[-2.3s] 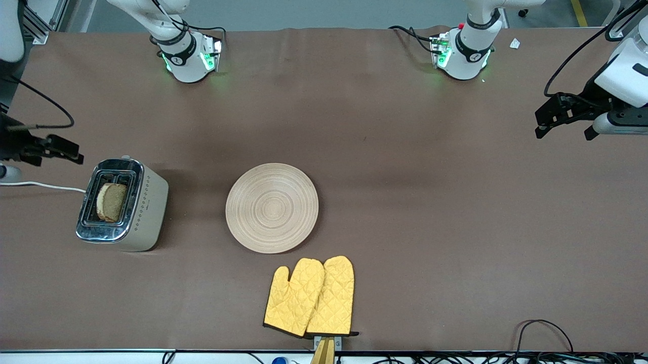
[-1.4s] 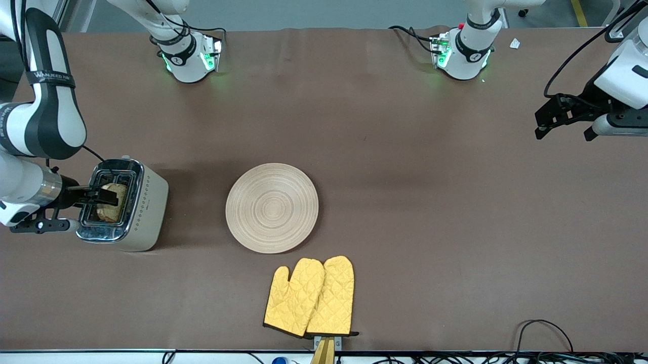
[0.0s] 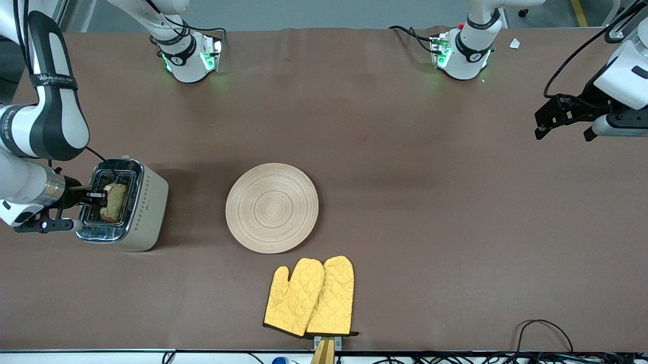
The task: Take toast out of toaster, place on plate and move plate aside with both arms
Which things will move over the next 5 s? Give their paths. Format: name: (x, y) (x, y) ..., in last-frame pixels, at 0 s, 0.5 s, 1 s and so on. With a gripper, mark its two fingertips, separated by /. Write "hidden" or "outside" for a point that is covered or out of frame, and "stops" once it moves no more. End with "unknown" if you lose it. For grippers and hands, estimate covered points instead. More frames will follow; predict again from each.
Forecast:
slice of toast: (115, 202) (108, 190) (100, 177) (141, 171) (206, 184) (268, 201) (286, 199) (282, 201) (268, 203) (255, 205) (254, 205)
robot's left gripper: (539, 136)/(583, 138) (539, 136)/(583, 138) (539, 136)/(583, 138) (539, 136)/(584, 138) (539, 136)/(584, 138) (539, 136)/(584, 138) (539, 136)/(584, 138) (539, 136)/(584, 138) (539, 136)/(584, 138) (536, 139)/(580, 141) (510, 145)/(550, 148)
robot's right gripper: (102, 203)/(104, 203) (95, 202)/(96, 202) (73, 177)/(74, 177) (120, 165)/(121, 165) (208, 175)/(209, 175) (257, 198)/(258, 198) (280, 195)/(282, 195) (266, 202)/(267, 202) (245, 203)/(246, 203) (225, 205)/(234, 205) (171, 202)/(198, 200)

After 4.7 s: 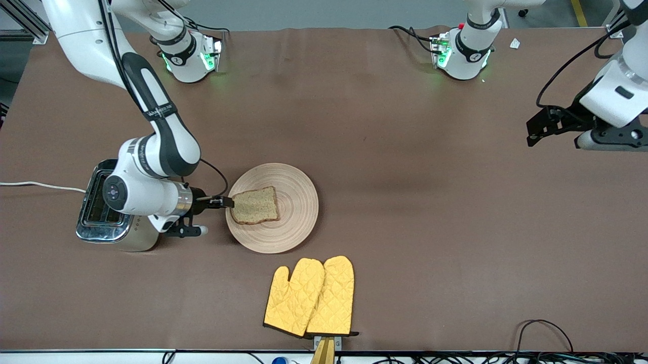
slice of toast: (254, 205) (254, 205) (254, 205) (254, 205) (254, 205) (255, 207) (257, 209) (303, 205) (374, 203) (432, 208) (445, 209)
round wooden plate: (271, 207) (271, 207) (271, 207) (271, 207) (271, 207) (272, 209) (273, 212) (321, 209) (395, 208) (453, 212) (466, 212)
robot's left gripper: (530, 143)/(573, 145) (491, 146)/(527, 150) (409, 177)/(436, 182) (342, 203)/(362, 201) (303, 205)/(322, 202) (301, 204)/(313, 203) (305, 208)/(308, 209) (354, 214)/(355, 215) (435, 213)/(435, 214) (500, 213)/(500, 214) (506, 212)/(506, 213)
robot's right gripper: (215, 205)/(231, 204) (145, 198)/(175, 196) (61, 186)/(96, 185) (12, 162)/(53, 162) (21, 162)/(61, 160) (8, 153)/(52, 155) (6, 149)/(50, 151) (10, 148)/(54, 150) (19, 146)/(63, 147) stops

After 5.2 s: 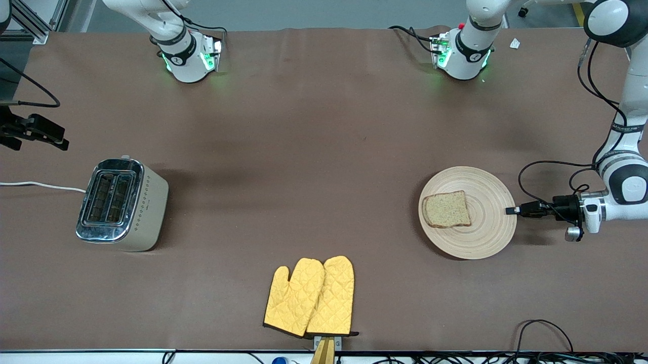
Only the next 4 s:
robot's left gripper: (507, 212)/(507, 213) (516, 209)/(518, 213) (541, 212)/(556, 222) (539, 210)/(572, 225) (565, 183)/(608, 188) (573, 166)/(619, 170) (554, 157)/(600, 162) (556, 140)/(603, 142) (552, 137)/(597, 139)

